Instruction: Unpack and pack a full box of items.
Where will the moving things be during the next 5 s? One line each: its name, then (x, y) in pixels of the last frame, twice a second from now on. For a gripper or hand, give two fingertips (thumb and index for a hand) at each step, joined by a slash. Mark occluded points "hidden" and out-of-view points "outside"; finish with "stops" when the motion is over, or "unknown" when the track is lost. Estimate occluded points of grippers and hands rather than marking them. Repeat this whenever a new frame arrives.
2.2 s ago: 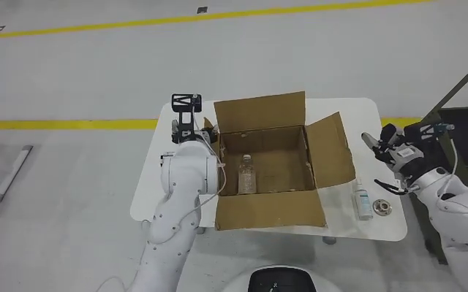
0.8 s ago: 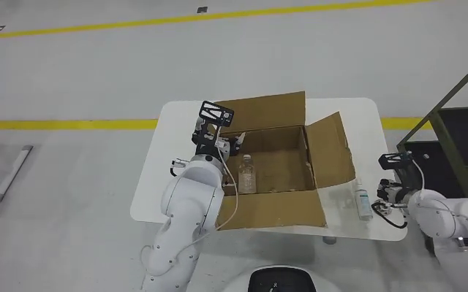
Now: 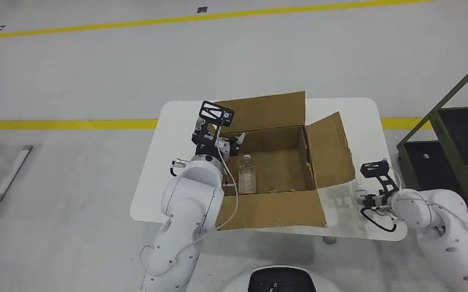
white spray bottle: (363, 201) (366, 189) (370, 177) (374, 165) (373, 146) (332, 149) (305, 150) (292, 148) (268, 154) (259, 160) (259, 164)
robot's left gripper: (198, 120)/(246, 137) (198, 120)/(246, 137) (198, 120)/(246, 137) (198, 120)/(246, 137) (185, 111)/(238, 129) (164, 133)/(218, 145) (164, 133)/(218, 145) (150, 138)/(203, 146) (139, 141)/(193, 146) stops
robot's right gripper: (355, 202)/(384, 198) (350, 205)/(376, 201) (357, 203)/(365, 202) (367, 167)/(374, 169) (374, 143)/(380, 144) (319, 155)/(326, 152) (300, 155)/(308, 152) (291, 155)/(298, 152) (258, 158)/(265, 156) (253, 165)/(260, 165) (255, 169)/(262, 169)

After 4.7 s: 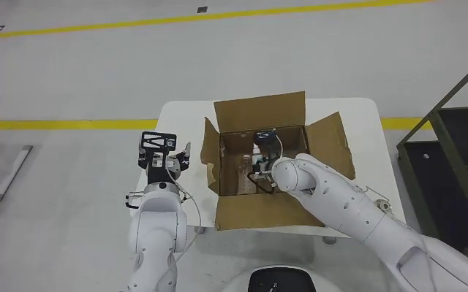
white spray bottle: (258, 161) (259, 165) (259, 169) stops
clear plastic bottle: (247, 176) (245, 176) (241, 177) stops
robot's right gripper: (253, 165)/(260, 165) (255, 170)/(262, 170) (250, 173)/(262, 172) (236, 168)/(267, 165) (265, 142)/(287, 141) (359, 165)/(359, 165) (360, 199)/(361, 199) (379, 200)/(379, 200) (384, 209)/(407, 204) (374, 209)/(397, 204) (373, 208)/(392, 204)

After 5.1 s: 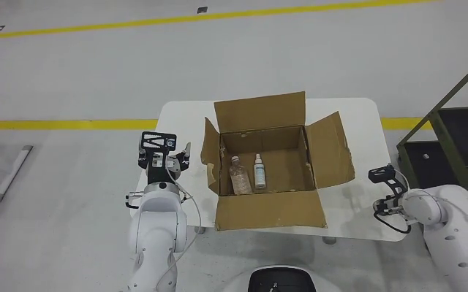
round metal flange: (382, 207) (379, 185) (376, 164) (367, 148) (328, 159) (290, 169) (275, 174) stops
robot's right gripper: (373, 208)/(391, 204) (376, 205)/(383, 204) (380, 172)/(386, 173) (357, 140)/(364, 140) (284, 148)/(291, 145) (277, 168)/(282, 164) (263, 171)/(283, 157) (300, 97)/(301, 97) (406, 111)/(406, 111) (378, 156)/(378, 156) (376, 159)/(376, 159)

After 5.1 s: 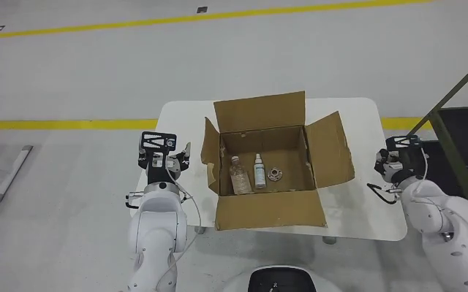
cardboard box: (269, 161) (268, 161) (267, 162) (266, 162) (266, 162) (266, 162) (266, 162) (266, 162) (266, 162) (266, 165) (266, 170)
robot's left gripper: (139, 141)/(193, 146) (139, 141)/(193, 146) (139, 141)/(193, 146) (153, 140)/(195, 152) (223, 147)/(223, 147) (249, 161)/(249, 162) (245, 169)/(245, 170) (240, 165)/(240, 166) (212, 140)/(242, 167) (189, 133)/(230, 159) (182, 135)/(224, 160)
robot's right gripper: (376, 153)/(377, 153) (331, 132)/(331, 132) (290, 161)/(290, 161) (328, 122)/(328, 121) (358, 121)/(358, 121) (345, 127)/(346, 127) (341, 128)/(341, 128) (338, 127)/(339, 127) (340, 115)/(340, 115) (318, 103)/(318, 104) (301, 106)/(302, 106)

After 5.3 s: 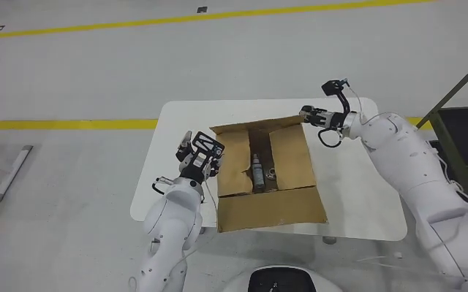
robot's left gripper: (184, 133)/(225, 158) (169, 132)/(213, 154) (168, 131)/(213, 153) (170, 164)/(203, 198) (189, 193)/(215, 230) (204, 175)/(232, 213) (198, 150)/(234, 179) (190, 155)/(226, 179) (190, 152)/(226, 175) (189, 153)/(225, 176) (186, 155)/(222, 177)
robot's right gripper: (298, 113)/(298, 113) (294, 125)/(295, 125) (288, 133)/(288, 133) (290, 131)/(290, 131) (289, 132)/(289, 132) (291, 128)/(292, 128) (323, 117)/(323, 117) (315, 153)/(315, 152) (304, 170)/(304, 169) (308, 135)/(309, 135) (275, 144)/(275, 143)

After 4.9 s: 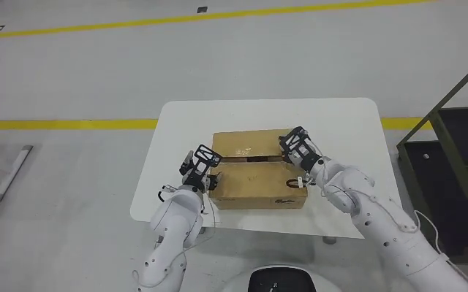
cardboard box: (259, 169) (259, 169) (259, 169) (260, 169) (266, 169) (269, 169) stops
robot's left gripper: (186, 154)/(223, 176) (178, 155)/(217, 176) (166, 157)/(203, 177) (171, 163)/(206, 182) (190, 166)/(224, 182) (193, 155)/(229, 170) (187, 146)/(225, 156) (189, 143)/(227, 153) (194, 127)/(234, 138) (222, 116)/(262, 135) (264, 122)/(301, 153)
robot's right gripper: (277, 140)/(277, 140) (274, 148)/(274, 148) (273, 148)/(273, 148) (274, 149)/(274, 149) (276, 150)/(276, 149) (276, 150)/(276, 150) (278, 149)/(278, 149) (278, 150)/(279, 149) (288, 141)/(289, 141) (330, 126)/(330, 126) (364, 129)/(364, 129)

